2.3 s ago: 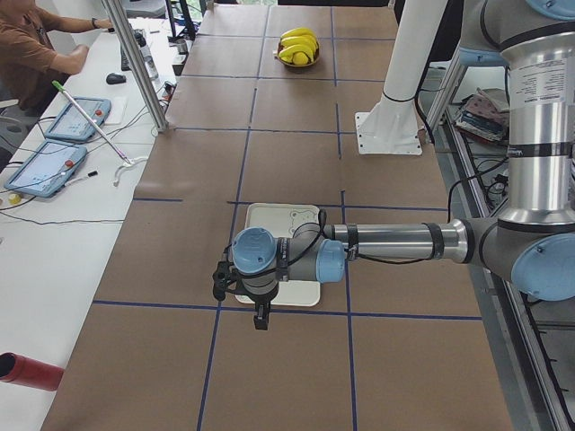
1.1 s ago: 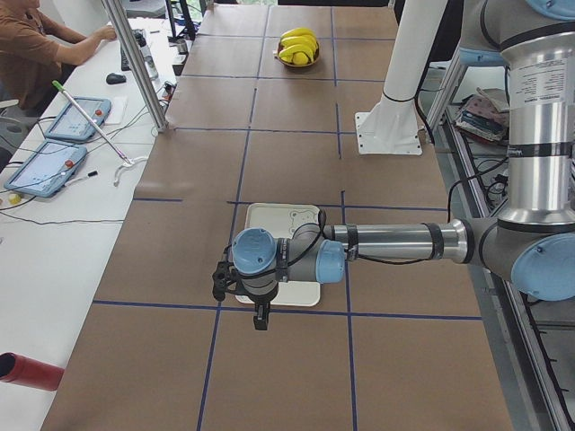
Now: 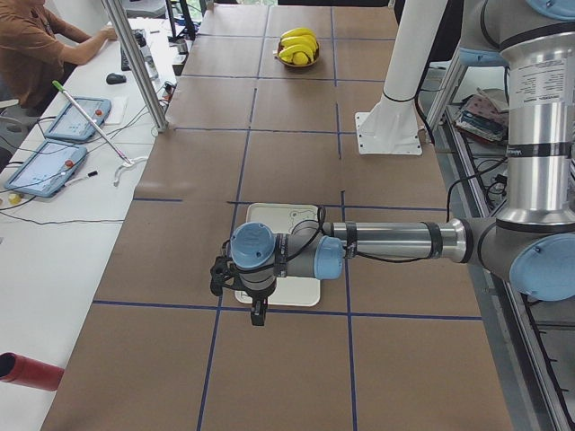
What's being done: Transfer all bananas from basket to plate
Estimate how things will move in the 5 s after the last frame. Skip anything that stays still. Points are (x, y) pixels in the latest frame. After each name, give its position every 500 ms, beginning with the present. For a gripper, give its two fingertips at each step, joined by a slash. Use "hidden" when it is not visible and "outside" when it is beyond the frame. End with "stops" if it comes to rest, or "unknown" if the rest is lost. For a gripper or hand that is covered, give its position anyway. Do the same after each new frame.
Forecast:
yellow banana: (298, 34) (298, 34) (298, 34) (298, 34) (298, 34) (298, 34) (297, 34) (295, 30) (291, 21) (284, 13) (277, 4)
robot's right gripper: outside outside (300, 10)/(299, 4) (303, 21)/(302, 14) (305, 31)/(303, 23) (306, 35)/(303, 27) (306, 36)/(304, 30) (304, 33)/(303, 30) (304, 24)/(303, 21) (308, 13)/(307, 10) outside

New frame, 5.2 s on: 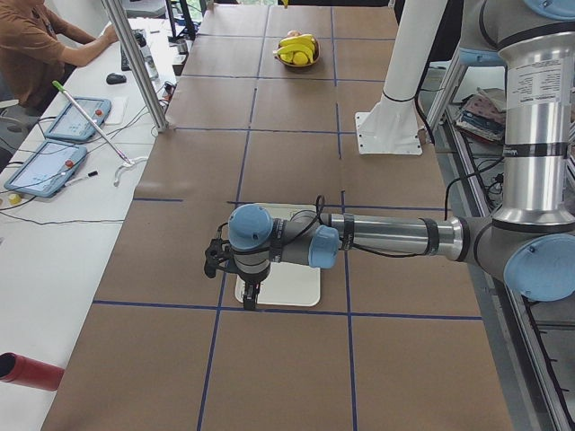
yellow banana: (274, 0) (266, 25) (272, 49) (287, 74) (292, 78) (296, 79) (297, 80) (298, 80) (298, 79) (293, 87) (281, 112)
robot's left gripper: (253, 303)/(259, 271) (234, 270)/(242, 241) (227, 207)/(233, 181) (241, 143)/(241, 119) (262, 107)/(257, 82) (286, 91)/(279, 68) (293, 89)/(286, 67) (292, 88)/(286, 68) (290, 82)/(287, 74) (288, 86)/(285, 78) (268, 122)/(266, 115)
robot's right gripper: outside (270, 26)/(270, 23) (282, 57)/(281, 55) (296, 75)/(295, 74) (302, 81)/(301, 79) (302, 80)/(301, 79) (303, 80)/(302, 79) (303, 80)/(302, 79) (303, 80)/(302, 79) (306, 75)/(304, 72) (303, 65)/(302, 62)

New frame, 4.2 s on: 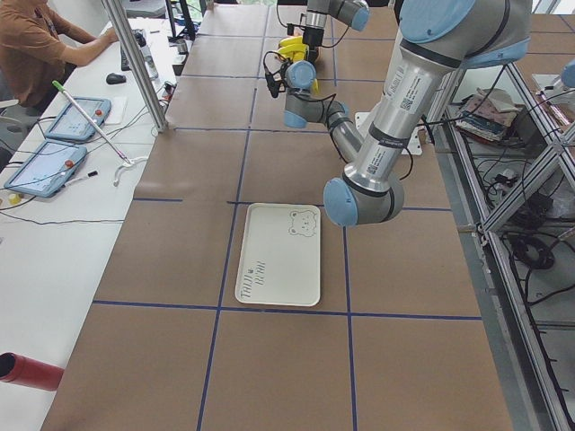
yellow banana: (298, 79) (289, 95) (272, 129) (268, 188) (269, 254) (270, 274) (270, 279) stops
robot's left gripper: (290, 83)/(287, 75) (279, 98)/(276, 91) (265, 154)/(263, 147) (267, 226)/(266, 219) (264, 271)/(264, 263) (265, 281)/(264, 266) (264, 267)/(262, 243) (258, 244)/(254, 219) (254, 236)/(251, 211) (253, 234)/(250, 209) (252, 232)/(249, 207)
robot's right gripper: (305, 78)/(303, 76) (307, 69)/(305, 67) (298, 61)/(298, 58) (292, 58)/(294, 52) (292, 57)/(294, 52) (292, 57)/(294, 51) (295, 50)/(296, 42) (299, 36)/(298, 26) (302, 30)/(300, 21) (300, 31)/(299, 24) (300, 35)/(299, 27)

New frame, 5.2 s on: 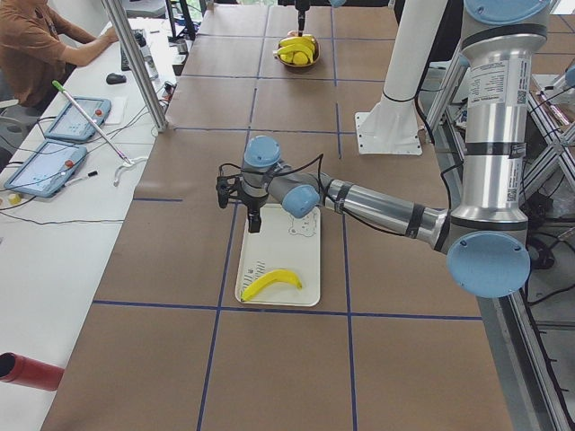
yellow banana: (298, 42) (298, 42) (298, 40) (295, 31) (292, 23) (290, 21) (291, 45) (292, 69) (299, 76) (304, 79) (308, 81)
robot's left gripper: (252, 231)/(249, 206) (251, 230)/(249, 206) (251, 230)/(249, 205) (250, 229)/(248, 204) (250, 228)/(248, 203) (247, 217)/(246, 192) (248, 161)/(246, 138) (268, 118)/(263, 94) (286, 96)/(279, 73) (293, 89)/(286, 66) (300, 90)/(293, 68)
robot's right gripper: (300, 37)/(300, 30) (303, 43)/(302, 36) (304, 45)/(303, 38) (304, 44)/(304, 40) (303, 33)/(302, 29) (293, 18)/(292, 16) (285, 39)/(284, 38) (294, 66)/(293, 64) (305, 78)/(304, 77) (311, 81)/(309, 80) (313, 82)/(311, 81)

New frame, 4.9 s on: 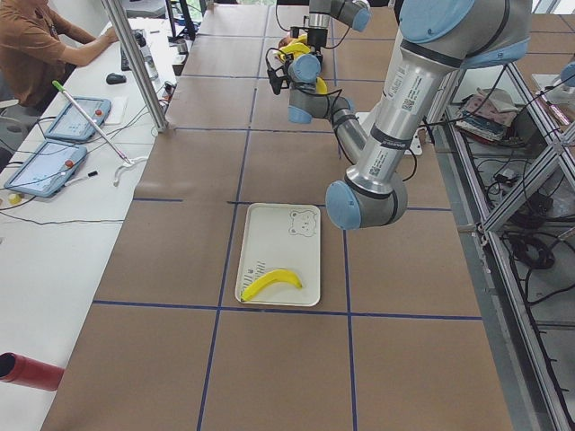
yellow banana: (308, 81) (310, 81) (309, 90) (299, 120) (289, 149) (281, 179) (277, 209) (274, 240) (272, 259) stops
robot's left gripper: (299, 90)/(293, 68) (300, 87)/(296, 71) (299, 84)/(297, 74) (294, 91)/(291, 81) (278, 127)/(275, 118) (273, 187)/(270, 178) (270, 235)/(268, 226) (266, 258)/(264, 249) (266, 255)/(261, 233) (267, 239)/(261, 217) (266, 234)/(260, 212)
robot's right gripper: (313, 82)/(311, 81) (313, 82)/(311, 81) (314, 80)/(311, 79) (318, 70)/(314, 69) (313, 56)/(310, 54) (302, 49)/(302, 43) (298, 40)/(297, 32) (296, 37)/(295, 28) (296, 35)/(294, 26) (296, 39)/(294, 29) (298, 44)/(296, 36)

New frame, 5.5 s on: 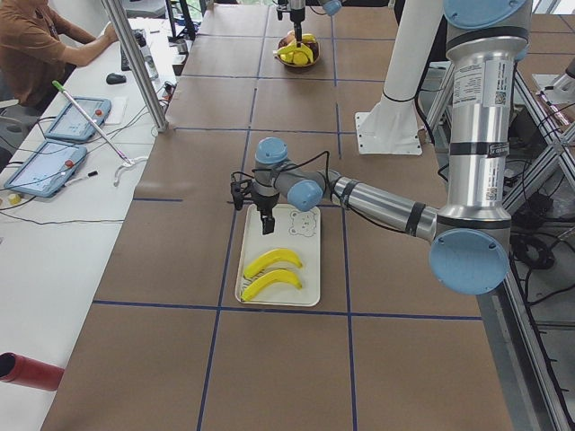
yellow banana: (296, 50) (296, 50) (296, 50) (296, 50) (296, 45) (296, 39) (289, 49) (286, 62) (297, 84) (301, 87) (303, 89)
robot's left gripper: (266, 233)/(260, 211) (265, 233)/(260, 211) (265, 232)/(260, 211) (265, 232)/(260, 210) (264, 231)/(259, 209) (263, 229)/(258, 207) (255, 209)/(252, 187) (256, 152)/(254, 131) (272, 116)/(267, 93) (286, 100)/(279, 77) (293, 96)/(286, 74)
robot's right gripper: (298, 47)/(297, 39) (299, 49)/(298, 41) (302, 51)/(300, 44) (302, 52)/(301, 45) (302, 51)/(301, 47) (301, 39)/(301, 35) (290, 39)/(289, 37) (292, 70)/(291, 67) (300, 84)/(300, 81) (304, 89)/(304, 86) (306, 90)/(305, 87)

